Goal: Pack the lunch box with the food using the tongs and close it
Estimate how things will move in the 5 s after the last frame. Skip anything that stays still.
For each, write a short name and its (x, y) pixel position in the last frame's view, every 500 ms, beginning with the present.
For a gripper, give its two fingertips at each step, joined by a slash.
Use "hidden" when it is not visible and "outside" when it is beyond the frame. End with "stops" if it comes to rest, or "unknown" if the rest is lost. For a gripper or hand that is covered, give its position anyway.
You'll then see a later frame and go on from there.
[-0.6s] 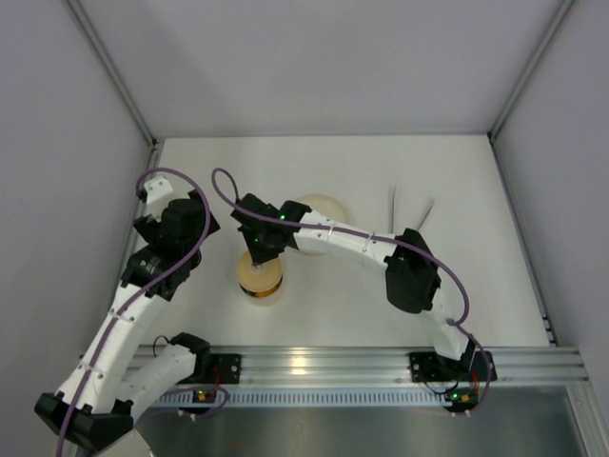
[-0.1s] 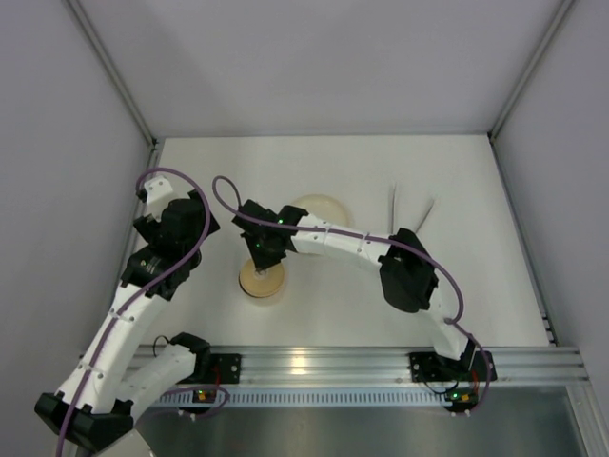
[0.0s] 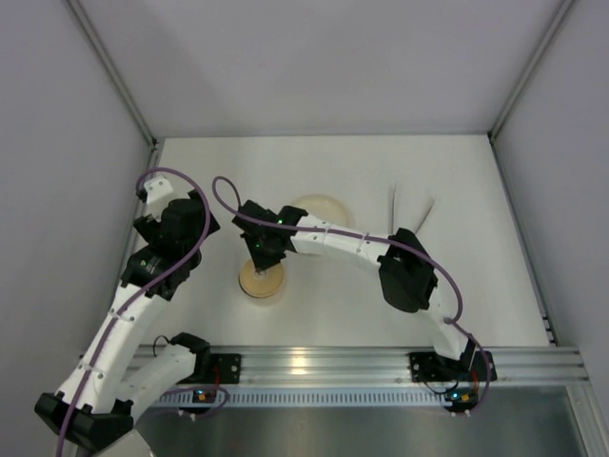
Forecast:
right gripper: (258, 272)/(265, 269) (256, 272)/(263, 269) (253, 272)/(262, 269) (250, 273)/(265, 268) (253, 272)/(268, 268) (256, 273)/(265, 266) (263, 282)/(260, 266) (262, 282)/(259, 266) (253, 282)/(261, 270) (251, 283)/(262, 271) (264, 276)/(269, 264)

